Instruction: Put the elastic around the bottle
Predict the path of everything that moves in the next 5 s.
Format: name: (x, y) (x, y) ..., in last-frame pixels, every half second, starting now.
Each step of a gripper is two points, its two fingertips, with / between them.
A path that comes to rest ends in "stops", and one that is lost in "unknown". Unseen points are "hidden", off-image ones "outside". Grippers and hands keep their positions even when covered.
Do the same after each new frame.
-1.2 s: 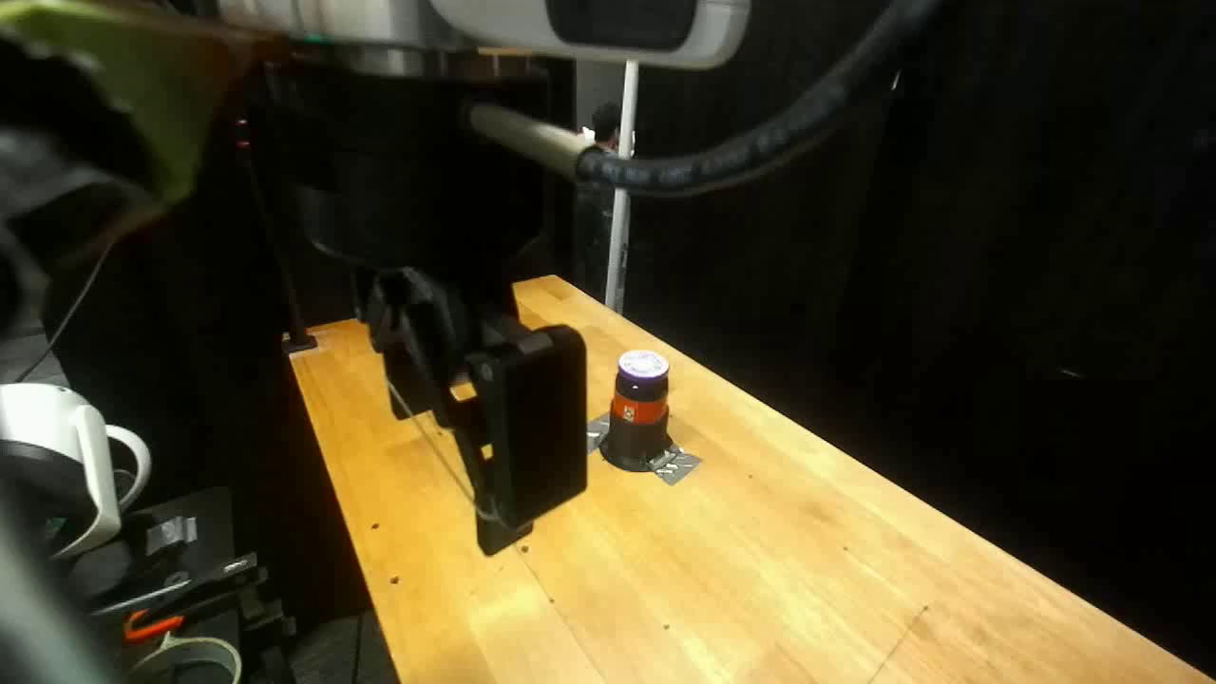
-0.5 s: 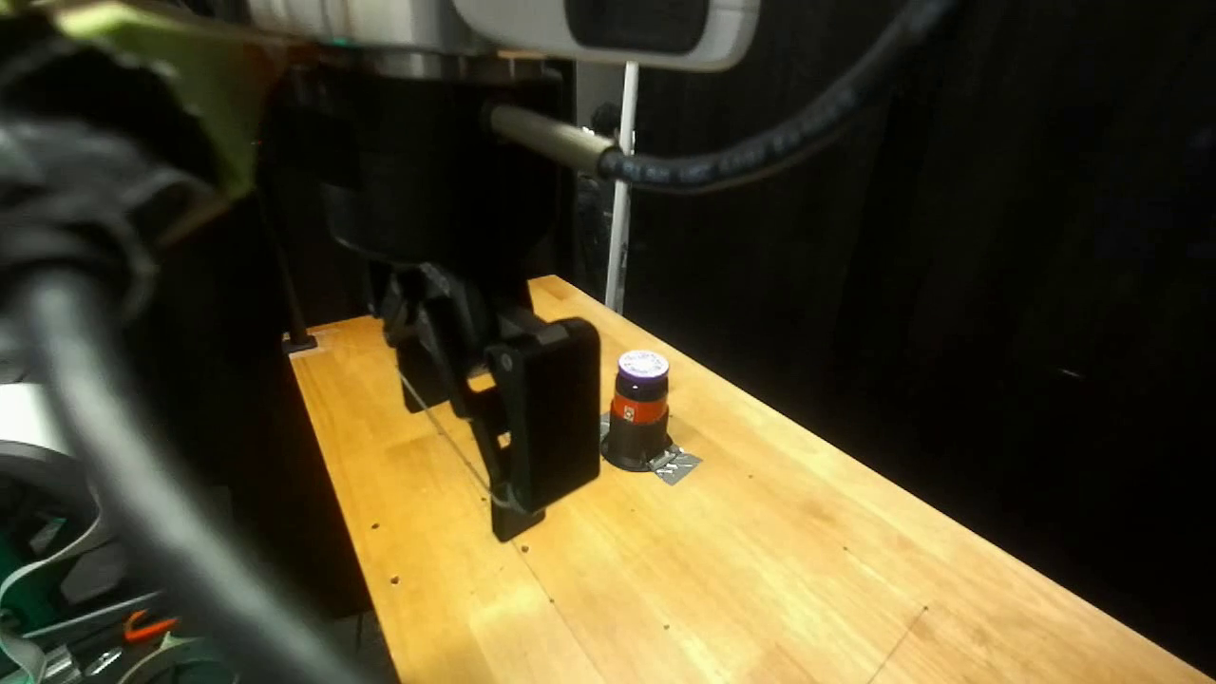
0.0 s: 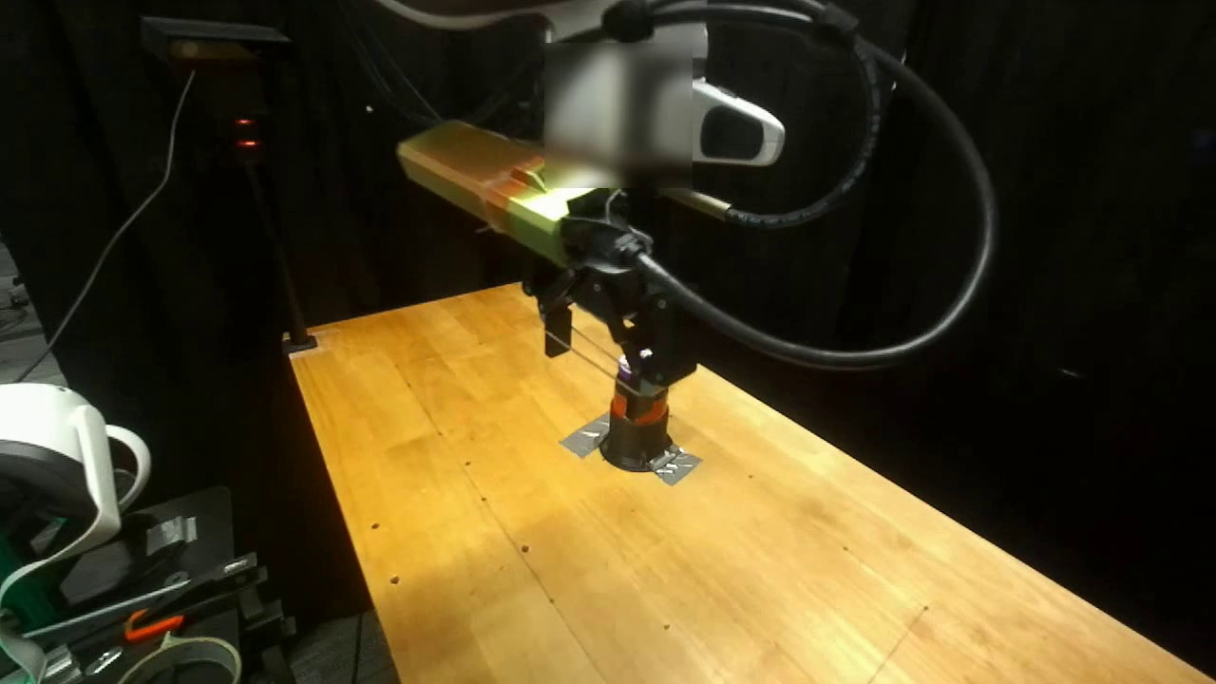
thin elastic band: (599, 363) (627, 356) (655, 349) (676, 346) (663, 358) (649, 368) (640, 374) (636, 380) stops
gripper: (634, 416)/(558, 359) (692, 388)/(632, 349) (711, 375)/(656, 346) (706, 369)/(654, 344) (689, 385)/(639, 358) (672, 394)/(623, 369) (663, 397)/(612, 374) (632, 410)/(580, 387) (619, 420)/(591, 406) (616, 421)/(607, 416) (635, 401)/(624, 395)

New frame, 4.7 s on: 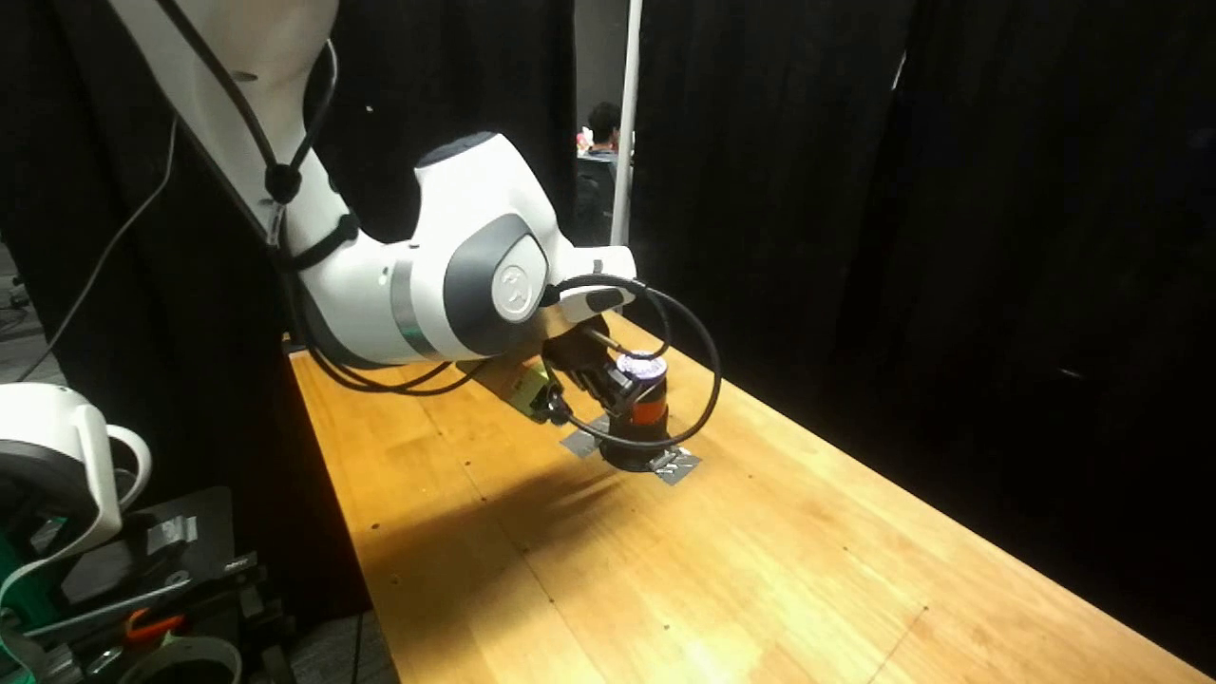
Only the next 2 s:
gripper: (623, 417)/(612, 411) (616, 403)/(606, 396) (591, 394)/(581, 387) (570, 392)/(562, 387) (574, 360)/(566, 355)

